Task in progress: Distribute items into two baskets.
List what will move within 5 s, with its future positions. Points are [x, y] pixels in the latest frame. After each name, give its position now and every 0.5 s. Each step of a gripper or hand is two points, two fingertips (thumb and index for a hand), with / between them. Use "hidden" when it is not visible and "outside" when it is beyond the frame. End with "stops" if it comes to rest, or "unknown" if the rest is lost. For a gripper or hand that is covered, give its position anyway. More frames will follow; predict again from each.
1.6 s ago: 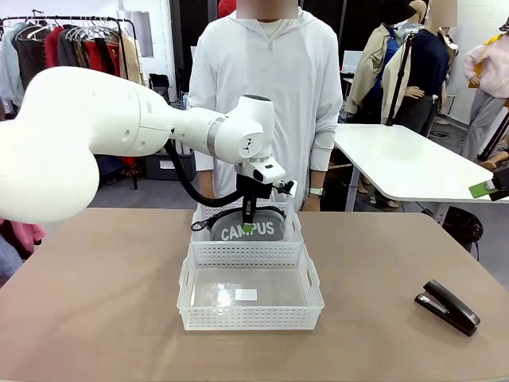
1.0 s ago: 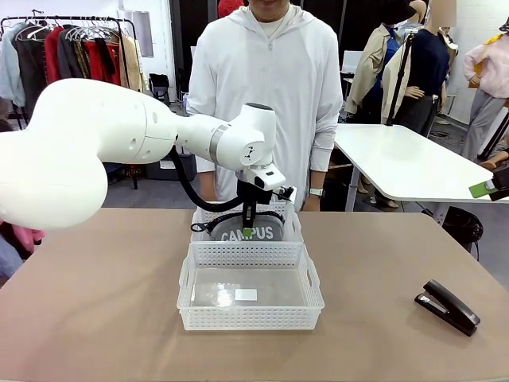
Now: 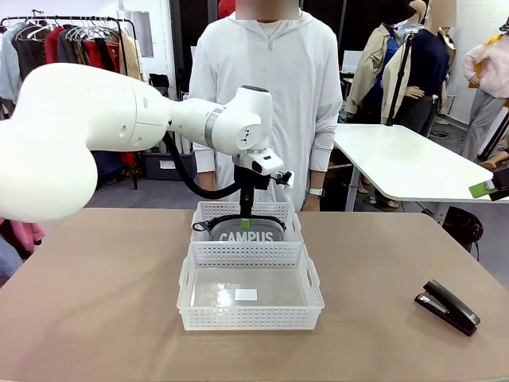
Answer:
robot's left gripper: [246, 226]/[248, 213] [244, 221]/[246, 204] [244, 222]/[246, 205] [244, 222]/[246, 205] [244, 222]/[246, 205] [242, 218]/[244, 202] [211, 183]/[211, 174] [169, 153]/[159, 152] [135, 150]/[123, 153] [97, 158]/[85, 164] [84, 150]/[80, 163]

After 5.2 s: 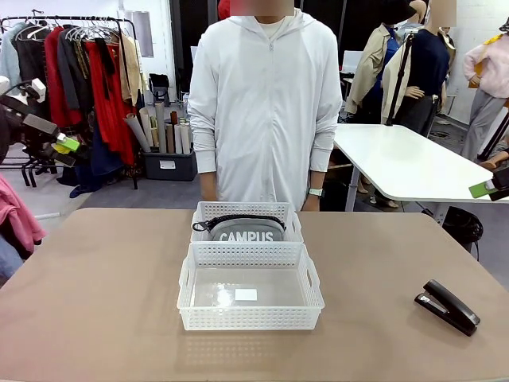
hand on the left: [215, 215]/[211, 226] [215, 215]/[211, 226] [214, 215]/[210, 226] [211, 215]/[206, 226] [202, 215]/[197, 226] [195, 216]/[192, 227] [195, 216]/[192, 228] [199, 216]/[195, 227] [203, 215]/[199, 226] [197, 214]/[193, 225] [194, 214]/[190, 225]
hand on the right: [302, 218]/[305, 228] [302, 218]/[305, 228] [314, 211]/[325, 221] [367, 212]/[399, 225] [370, 220]/[408, 234] [367, 217]/[403, 231] [369, 219]/[405, 234] [373, 223]/[409, 238] [372, 225]/[407, 241] [371, 222]/[406, 236] [369, 219]/[405, 232]
robot's right gripper: [490, 198]/[472, 193] [490, 198]/[472, 193] [490, 198]/[472, 193] [490, 198]/[472, 193] [490, 198]/[472, 193] [490, 198]/[472, 193] [490, 198]/[472, 193] [481, 212]/[462, 210] [484, 232]/[462, 234] [482, 254]/[461, 258] [477, 268]/[455, 274]

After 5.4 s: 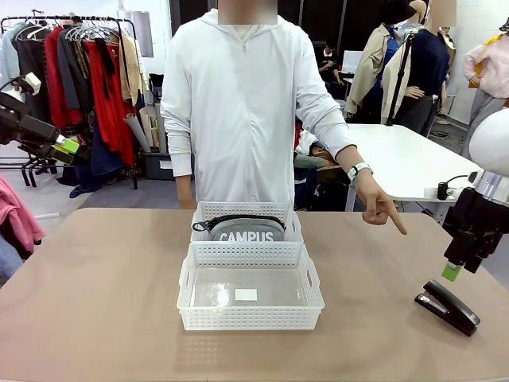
black stapler: [449, 308] [449, 308] [449, 308] [449, 308] [449, 308] [449, 308] [449, 308] [449, 308] [450, 307] [448, 303] [443, 254]
hand on the left: [195, 215]/[191, 226] [200, 216]/[196, 227] stops
hand on the right: [371, 220]/[406, 234] [375, 225]/[410, 240] [374, 228]/[410, 245] [375, 231]/[410, 247] [373, 232]/[408, 248] [371, 232]/[405, 249] [363, 228]/[393, 243] [346, 217]/[366, 228] [329, 205]/[339, 213] [303, 214]/[307, 223] [294, 218]/[297, 227]
robot's right gripper: [470, 272]/[448, 279] [467, 282]/[444, 290] [465, 288]/[443, 297] [461, 297]/[439, 306] [458, 299]/[436, 308] [455, 303]/[434, 311] [450, 308]/[438, 313] [449, 308]/[441, 312] [449, 308]/[441, 311] [449, 307]/[441, 310] [437, 264]/[434, 267]

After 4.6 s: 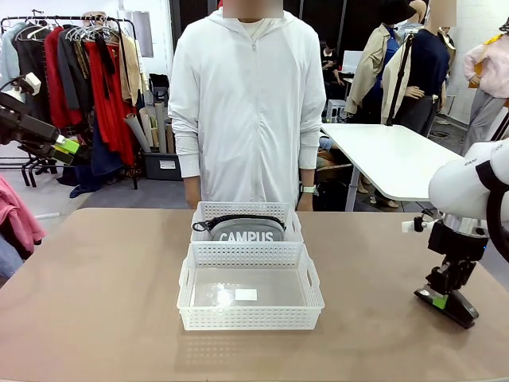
black stapler: [448, 302] [441, 242] [430, 196] [432, 189] [432, 188] [432, 188] [432, 188] [432, 188] [432, 188] [427, 188] [404, 189]
hand on the left: [200, 216]/[196, 228] [203, 216]/[199, 228] [206, 216]/[202, 228] [208, 216]/[204, 227] [208, 216]/[204, 227] [232, 186]/[234, 185] [250, 168]/[260, 169] [239, 210]/[231, 236] [240, 206]/[231, 232] [238, 207]/[229, 232] [238, 209]/[229, 236]
robot's left gripper: [76, 151]/[72, 160] [77, 151]/[72, 160] [77, 151]/[72, 160] [77, 151]/[72, 160] [77, 151]/[72, 160] [77, 151]/[72, 160] [77, 151]/[72, 160] [59, 149]/[53, 159] [29, 145]/[27, 158] [32, 153]/[34, 166] [32, 154]/[34, 167]
robot's right gripper: [447, 304]/[439, 307] [436, 252]/[433, 255] [422, 208]/[421, 211] [423, 200]/[423, 203] [423, 201]/[423, 204] [423, 201]/[423, 204] [423, 201]/[423, 204] [423, 201]/[423, 204] [423, 201]/[423, 204] [421, 200]/[421, 204] [397, 200]/[397, 203]

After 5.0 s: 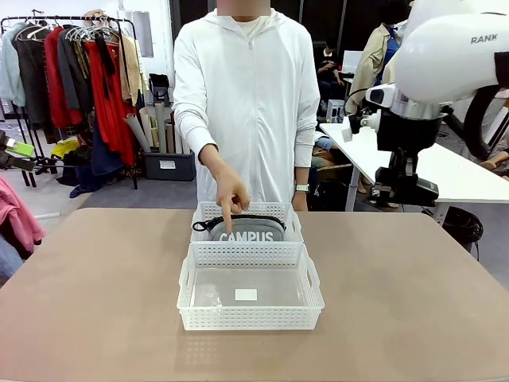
black stapler: [404, 189] [371, 197] [330, 208] [301, 218] [271, 228] [264, 237] [264, 254] [265, 266] [262, 277] [260, 285] [261, 290]
hand on the left: [238, 209]/[229, 236] [238, 212]/[227, 238] [239, 213]/[229, 238] [241, 214]/[230, 239] [241, 215]/[231, 240] [239, 217]/[228, 243] [237, 220]/[225, 245] [237, 221]/[225, 246] [235, 200]/[227, 215] [223, 200]/[218, 211] [209, 215]/[206, 226]
hand on the right: [291, 216]/[294, 225] [295, 217]/[298, 227] [300, 218]/[303, 228] stops
robot's right gripper: [397, 200]/[397, 203] [366, 208]/[367, 212] [323, 218]/[325, 222] [293, 228]/[294, 232] [264, 236]/[266, 240] [257, 246]/[259, 250] [258, 264]/[259, 268] [259, 277]/[260, 280] [254, 292]/[254, 295] [254, 294]/[254, 297] [254, 292]/[256, 301]

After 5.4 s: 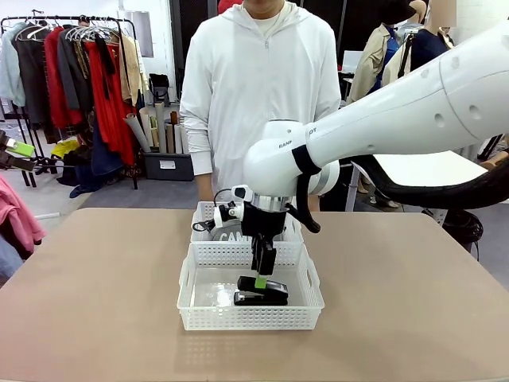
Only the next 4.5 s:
robot's right gripper: [256, 271]/[259, 288] [264, 247]/[267, 267] [266, 245]/[269, 265] [266, 245]/[269, 266] [266, 245]/[269, 266] [280, 222]/[276, 241] [338, 199]/[326, 213] [396, 184]/[384, 187] [434, 180]/[426, 171] [449, 186]/[443, 178]

